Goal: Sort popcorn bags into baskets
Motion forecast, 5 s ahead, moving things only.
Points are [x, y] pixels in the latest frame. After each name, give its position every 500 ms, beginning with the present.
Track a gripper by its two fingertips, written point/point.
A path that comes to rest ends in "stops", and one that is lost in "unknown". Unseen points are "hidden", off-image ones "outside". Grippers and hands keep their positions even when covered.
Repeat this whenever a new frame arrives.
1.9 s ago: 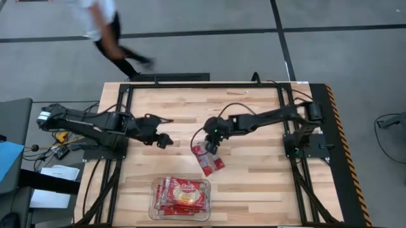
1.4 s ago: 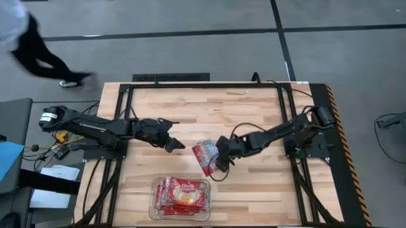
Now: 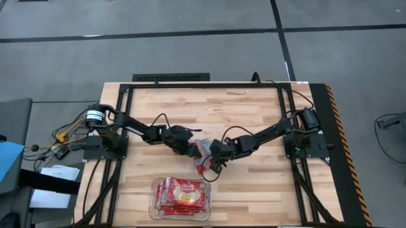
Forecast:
red popcorn bag: [204, 156] [204, 153] [205, 148] [207, 132] [205, 116] [205, 115] [204, 115] [212, 100] [218, 98] [223, 101] [218, 102]
robot's left gripper: [195, 155]/[201, 156] [201, 152]/[205, 152] [205, 149]/[205, 149] [207, 124]/[207, 126] [206, 115]/[206, 116] [206, 114]/[206, 115] [206, 114]/[207, 115] [205, 115]/[205, 121] [200, 98]/[199, 95] [201, 98]/[201, 93] [200, 101]/[201, 96]
robot's right gripper: [213, 158]/[213, 158] [211, 153]/[211, 153] [215, 150]/[218, 145] [226, 134]/[230, 123] [224, 131]/[227, 118] [217, 130]/[220, 117] [214, 127]/[214, 123] [222, 114]/[222, 114] [245, 102]/[245, 102] [240, 100]/[240, 100] [239, 98]/[239, 98]

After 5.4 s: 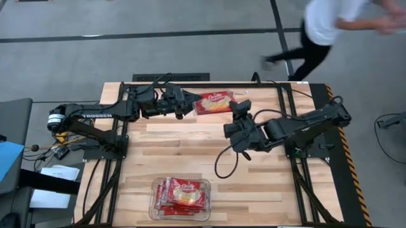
red popcorn bag: [214, 103] [210, 103] [209, 104] [189, 151] [177, 184] [175, 191] [177, 191] [178, 190] [183, 187] stops
robot's left gripper: [201, 102]/[201, 96] [201, 103]/[202, 102] [198, 103]/[198, 103] [172, 146]/[172, 146] [168, 190]/[168, 190] [168, 194]/[168, 194] [169, 192]/[173, 192] [162, 191]/[169, 190] [152, 151]/[150, 156] [135, 113]/[133, 121] [142, 129]/[136, 138]
robot's right gripper: [231, 101]/[231, 101] [227, 103]/[227, 103] [229, 116]/[231, 110] [252, 130]/[261, 119] [250, 123]/[258, 113] [250, 123]/[258, 114] [250, 123]/[258, 114] [250, 123]/[258, 114] [247, 131]/[254, 121] [251, 105]/[254, 97] [268, 107]/[268, 100]

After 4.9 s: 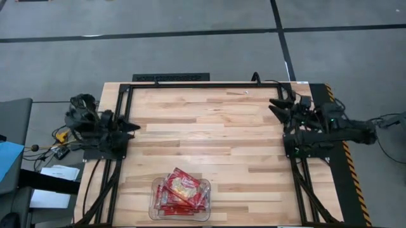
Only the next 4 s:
robot's left gripper: [140, 127]/[133, 136] [152, 143]/[147, 151] [153, 142]/[150, 152] stops
robot's right gripper: [267, 106]/[268, 99] [256, 119]/[257, 114] stops

